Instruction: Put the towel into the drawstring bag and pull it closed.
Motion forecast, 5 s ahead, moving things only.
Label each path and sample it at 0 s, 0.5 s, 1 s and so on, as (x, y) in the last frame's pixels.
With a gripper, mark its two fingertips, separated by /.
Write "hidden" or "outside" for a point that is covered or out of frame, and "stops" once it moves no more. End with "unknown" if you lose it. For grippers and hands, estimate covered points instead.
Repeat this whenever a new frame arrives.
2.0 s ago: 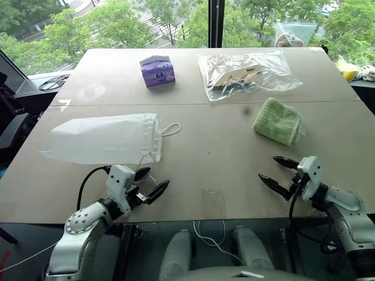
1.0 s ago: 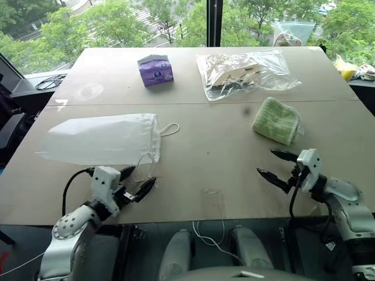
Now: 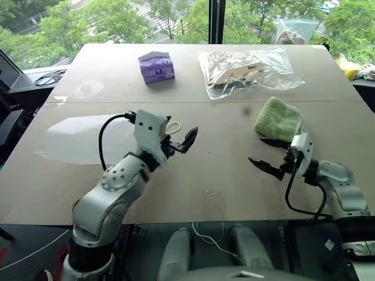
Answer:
white drawstring bag: (107, 139) (107, 139) (104, 137) (133, 113) (163, 89) (162, 80) (165, 81) (166, 86) (167, 92) (171, 98) (179, 102)
green towel: (278, 121) (278, 121) (278, 121) (278, 121) (278, 121) (280, 119) (291, 116) (279, 114) (221, 106) (199, 108) (193, 105)
left gripper: (171, 117)/(197, 127) (138, 125)/(172, 131) (132, 132)/(154, 137) (139, 103)/(151, 106) (146, 74)/(149, 76) (146, 63)/(149, 65) (147, 69)/(150, 71) (152, 76)/(155, 78) (163, 84)/(165, 86) (185, 99)/(188, 100) (197, 101)/(199, 102)
right gripper: (260, 138)/(248, 157) (261, 138)/(249, 157) (257, 136)/(246, 156) (267, 124)/(252, 141) (277, 112)/(258, 126) (286, 116)/(268, 129) (290, 111)/(281, 117) (277, 112)/(272, 116) (220, 112)/(217, 115) (202, 119)/(199, 122) (199, 112)/(196, 114)

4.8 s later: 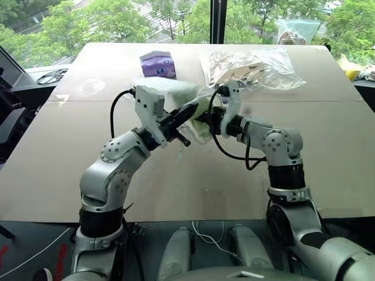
white drawstring bag: (175, 103) (185, 100) (189, 97) (187, 94) (191, 94) (196, 97) (196, 97) (194, 97) (191, 98) (186, 102) (181, 106)
green towel: (190, 105) (196, 105) (197, 104) (193, 100) (191, 98) (189, 94) (189, 94) (188, 94) (186, 95) (183, 102) (180, 108)
left gripper: (195, 103)/(198, 104) (199, 97)/(201, 99) (198, 90)/(201, 91) (197, 86)/(200, 88) (200, 85)/(202, 86) (200, 78)/(203, 80) (199, 76)/(201, 78) (195, 76)/(197, 77) (191, 78)/(193, 80) (176, 94)/(187, 101) (159, 116)/(175, 125)
right gripper: (196, 117)/(194, 119) (203, 104)/(200, 106) (199, 100)/(197, 103) (198, 99)/(196, 102) (205, 89)/(203, 92) (203, 100)/(200, 104) (239, 124)/(227, 133) (233, 117)/(223, 127) (238, 100)/(234, 104) (246, 91)/(243, 92) (250, 84)/(247, 85)

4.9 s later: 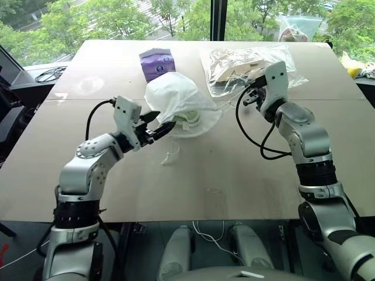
white drawstring bag: (181, 105) (181, 107) (180, 109) (179, 112) (179, 113) (178, 113) (179, 112) (179, 113) (175, 112) (172, 98) (174, 78)
green towel: (180, 108) (180, 109) (179, 110) (177, 111) (176, 112) (176, 112) (177, 112) (176, 112) (173, 112) (172, 101) (176, 84)
left gripper: (160, 112)/(176, 122) (156, 130)/(170, 139) (156, 142)/(169, 149) (163, 138)/(176, 146) (162, 142)/(171, 149) (163, 148)/(168, 151) (168, 148)/(176, 155) (172, 149)/(178, 154) (152, 144)/(156, 146) (96, 112)/(99, 113) (36, 77)/(39, 78)
right gripper: (250, 84)/(248, 86) (248, 81)/(245, 83) (246, 79)/(244, 81) (246, 79)/(244, 81) (247, 79)/(244, 80) (247, 78)/(245, 80) (246, 78)/(244, 80) (246, 79)/(244, 80) (248, 78)/(245, 80) (261, 69)/(258, 71) (288, 57)/(285, 59)

